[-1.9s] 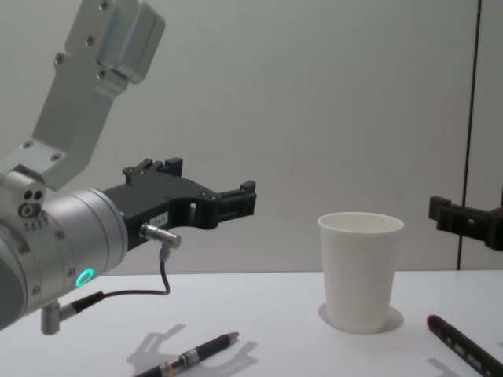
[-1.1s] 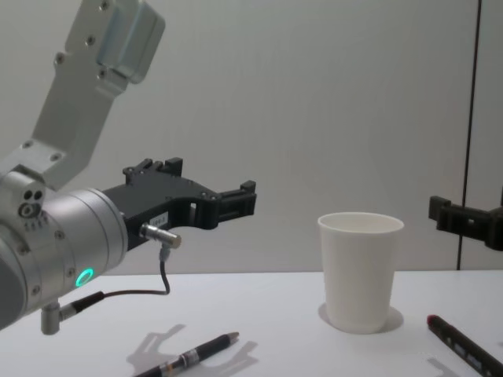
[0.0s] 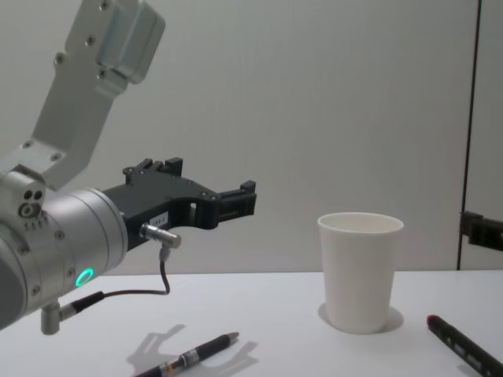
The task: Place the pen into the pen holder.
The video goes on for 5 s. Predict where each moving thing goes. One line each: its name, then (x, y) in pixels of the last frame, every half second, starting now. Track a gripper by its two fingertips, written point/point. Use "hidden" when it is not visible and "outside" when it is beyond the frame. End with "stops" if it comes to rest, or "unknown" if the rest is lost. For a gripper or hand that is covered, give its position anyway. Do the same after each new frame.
right gripper: (466, 223)/(501, 210) (483, 247)/(501, 233) (475, 281)/(501, 265) (446, 300)/(501, 285) (428, 316)/(496, 301) (418, 331)/(485, 316) (408, 345)/(474, 330) (409, 346)/(475, 331) (412, 346)/(473, 331) (420, 342)/(466, 331) (432, 339)/(459, 332)

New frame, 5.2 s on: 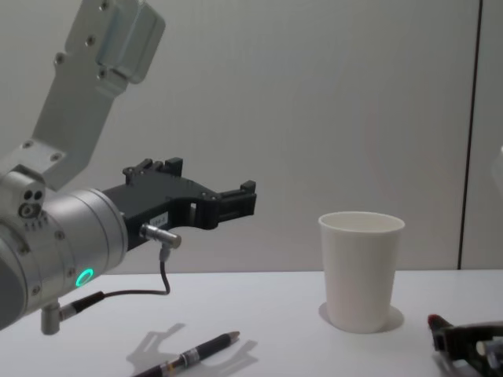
black marker with red ends: (473, 352) (475, 342) (477, 320) (480, 253) (483, 186) (465, 141) (434, 116) (400, 125) (365, 142) (349, 176) (346, 221)
right gripper: (438, 339)/(457, 332) (442, 327)/(461, 321) (447, 304)/(466, 298) (452, 236)/(472, 230) (457, 168)/(477, 161) (436, 122)/(456, 115) (403, 96)/(422, 87) (370, 104)/(388, 96) (336, 122)/(353, 113) (314, 137)/(335, 126) (300, 150)/(327, 135)

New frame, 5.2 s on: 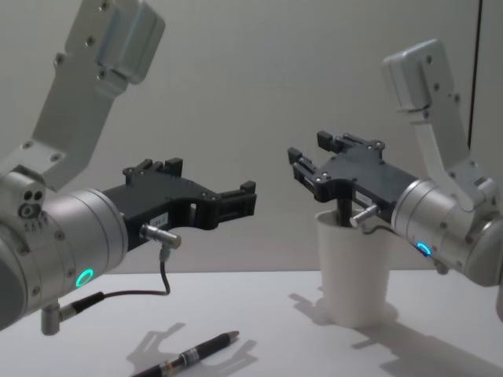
black marker with red ends: (345, 240) (359, 250) stops
left gripper: (176, 166)/(250, 189) (176, 166)/(250, 189) (176, 166)/(250, 189) (176, 166)/(250, 189) (176, 166)/(250, 189) (176, 166)/(250, 189) (176, 166)/(250, 189) (177, 166)/(250, 189) (179, 168)/(253, 192) (176, 185)/(247, 208) (163, 209)/(231, 232)
right gripper: (294, 156)/(324, 139) (281, 163)/(333, 134) (294, 141)/(351, 114) (316, 126)/(380, 101) (352, 147)/(419, 126) (388, 168)/(458, 151) (417, 189)/(486, 175) (435, 207)/(501, 193) stops

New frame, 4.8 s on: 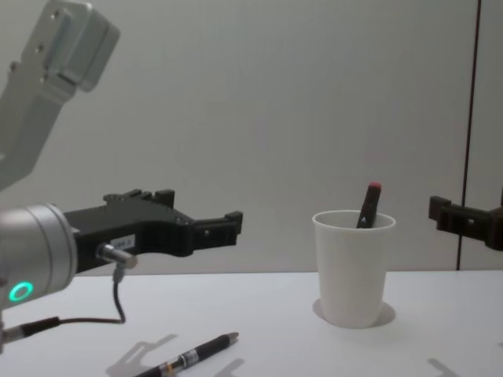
left gripper: (167, 199)/(237, 221) (156, 224)/(222, 248) (142, 252)/(203, 282) (139, 285)/(198, 317) (140, 317)/(199, 351) (136, 335)/(194, 368) (130, 350)/(189, 375) (132, 352)/(184, 375) (135, 354)/(180, 375) (137, 356)/(177, 374) (140, 357)/(174, 373)

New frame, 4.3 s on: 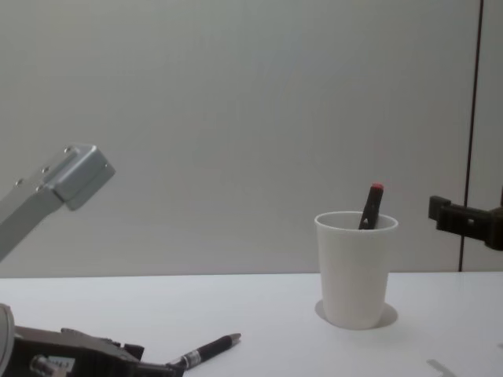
black and silver ballpoint pen: (179, 362) (179, 362) (179, 362) (179, 362) (178, 362) (176, 350) (175, 321) (177, 270) (201, 194) (252, 147) (303, 131)
left gripper: (136, 355)/(178, 374) (139, 357)/(175, 373) (142, 358)/(172, 373) (145, 360)/(169, 372) (148, 361)/(166, 371) (151, 350)/(165, 358) (154, 321)/(168, 327) (159, 271)/(172, 275) (184, 198)/(195, 199) (237, 153)/(246, 154) (286, 140)/(294, 141)

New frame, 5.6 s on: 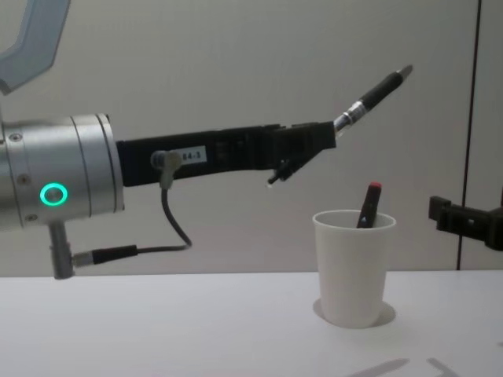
right gripper: (435, 207)/(501, 193) (441, 201)/(501, 196) (450, 189)/(501, 198) (456, 153)/(501, 185) (445, 115)/(490, 163) (419, 83)/(458, 138) (400, 59)/(433, 120) (381, 55)/(411, 117) (360, 55)/(389, 117) (354, 56)/(380, 114) (355, 64)/(377, 106)

